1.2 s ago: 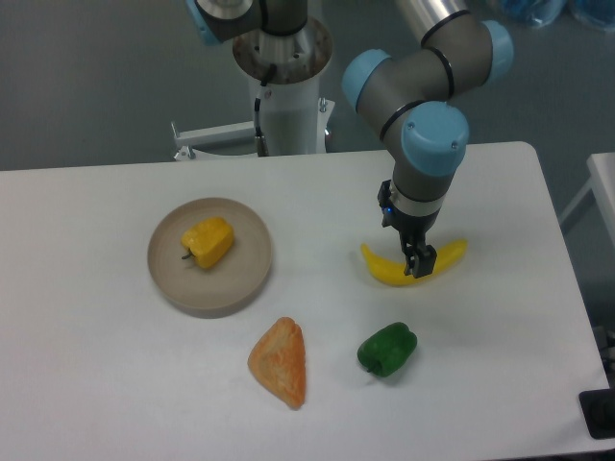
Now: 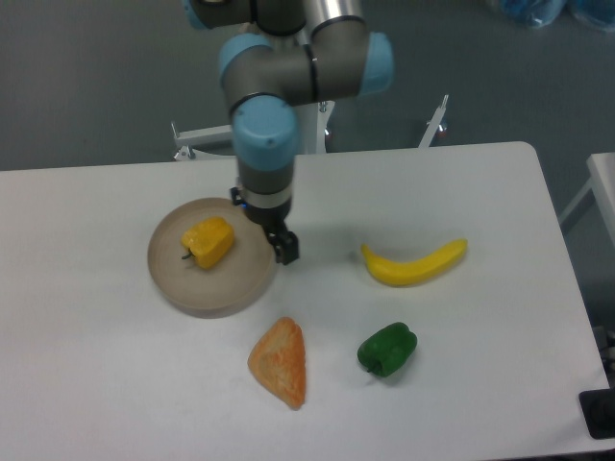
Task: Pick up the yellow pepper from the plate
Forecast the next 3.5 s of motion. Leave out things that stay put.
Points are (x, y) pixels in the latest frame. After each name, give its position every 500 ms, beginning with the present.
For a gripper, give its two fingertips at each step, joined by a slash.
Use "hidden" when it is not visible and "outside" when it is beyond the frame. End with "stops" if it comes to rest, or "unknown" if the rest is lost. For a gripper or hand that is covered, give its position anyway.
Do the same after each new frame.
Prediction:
yellow bell pepper: (208, 242) (208, 242) (207, 242) (216, 240) (260, 237) (340, 230) (396, 232) (407, 241)
gripper: (288, 259)/(263, 218) (226, 244)/(194, 210) (221, 251)/(189, 219) (207, 247)/(200, 241) (255, 235)/(249, 231) (350, 228)/(346, 223) (402, 240)/(399, 234) (404, 248)/(401, 242)

